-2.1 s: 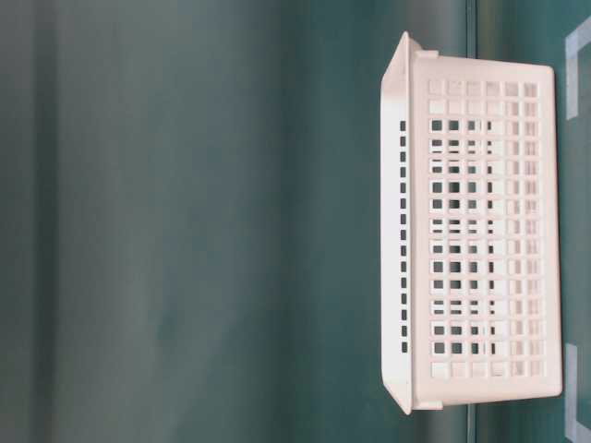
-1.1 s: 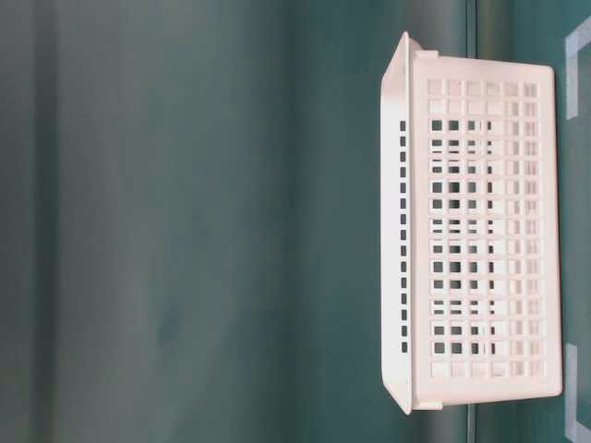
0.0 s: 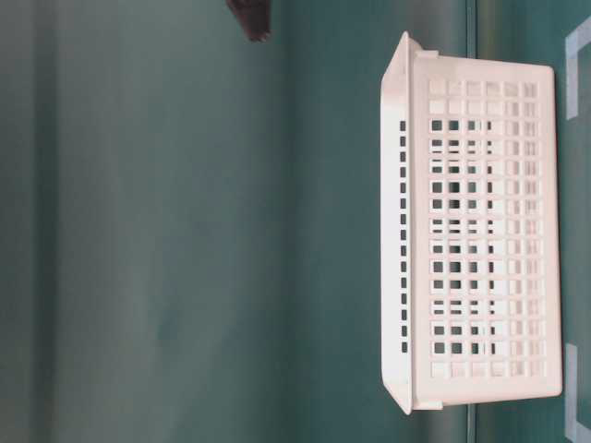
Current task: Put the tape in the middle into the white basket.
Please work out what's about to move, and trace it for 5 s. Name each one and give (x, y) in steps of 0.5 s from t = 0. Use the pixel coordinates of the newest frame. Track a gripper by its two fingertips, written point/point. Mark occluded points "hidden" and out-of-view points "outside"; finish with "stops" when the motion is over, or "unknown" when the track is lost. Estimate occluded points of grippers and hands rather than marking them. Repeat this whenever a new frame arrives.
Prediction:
robot's right gripper: outside/(284, 53) (336, 59)/(344, 103) (435, 114)/(420, 148) (506, 147)/(480, 170) (567, 173)/(525, 191) outside/(575, 202) outside outside outside outside outside

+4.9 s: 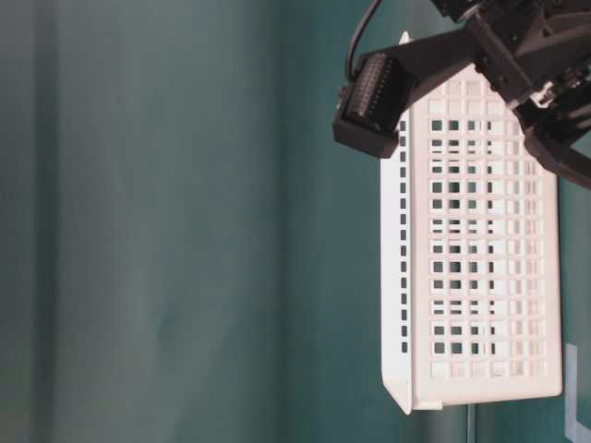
teal tape roll: hidden hidden hidden hidden hidden hidden (479, 220) (449, 217) (396, 208) (364, 187) (360, 167)
robot's right gripper: outside outside outside outside outside outside (518, 243)/(502, 239) (456, 239)/(451, 234) (403, 237)/(404, 223) (370, 219)/(372, 200) (364, 201)/(366, 178)

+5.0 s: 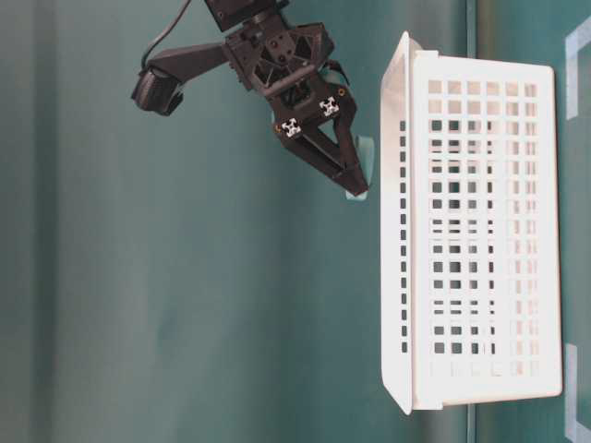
teal tape roll: (360, 168) (384, 160) (491, 162) (524, 166) stops
robot's right gripper: (365, 201)/(367, 179) (364, 194)/(364, 172) (370, 197)/(369, 164) (341, 202)/(344, 176) (370, 139)/(369, 148) (383, 81)/(379, 111) outside/(339, 16) outside outside outside outside

